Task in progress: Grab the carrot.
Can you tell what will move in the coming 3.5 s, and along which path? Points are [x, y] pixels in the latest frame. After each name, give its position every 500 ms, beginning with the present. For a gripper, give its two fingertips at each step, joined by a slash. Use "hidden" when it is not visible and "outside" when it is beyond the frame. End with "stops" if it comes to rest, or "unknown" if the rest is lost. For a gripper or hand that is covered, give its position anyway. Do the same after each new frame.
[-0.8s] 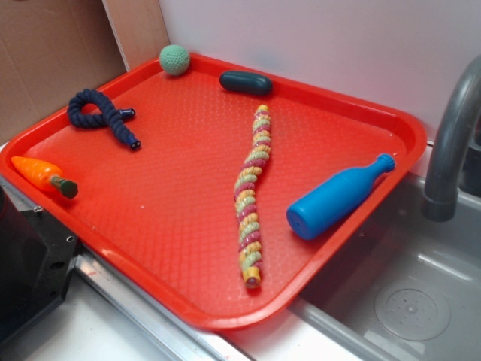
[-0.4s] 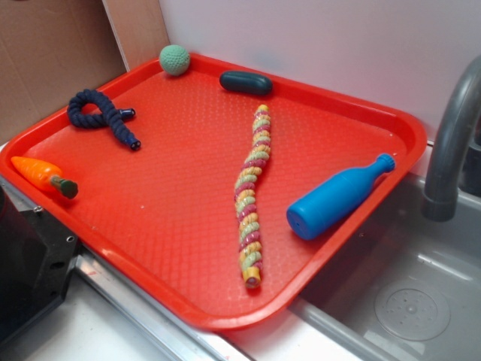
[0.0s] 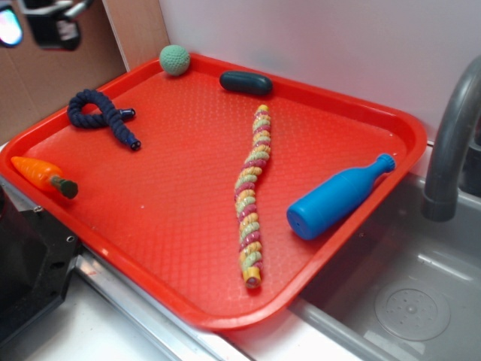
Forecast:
orange toy carrot: [44, 176] [44, 176] [49, 173] [56, 169] [65, 163] [83, 152] [87, 127] [55, 103]
dark blue looped rope: [101, 117] [101, 117] [101, 117] [101, 117] [102, 117] [110, 113] [140, 99] [157, 90]
robot's right gripper: [14, 55]/[64, 59] outside/[59, 96] [11, 147]/[71, 131] [36, 181]/[93, 165] [48, 182]/[104, 168] [61, 172]/[102, 162] [109, 162]/[143, 162] [63, 104]/[92, 114]

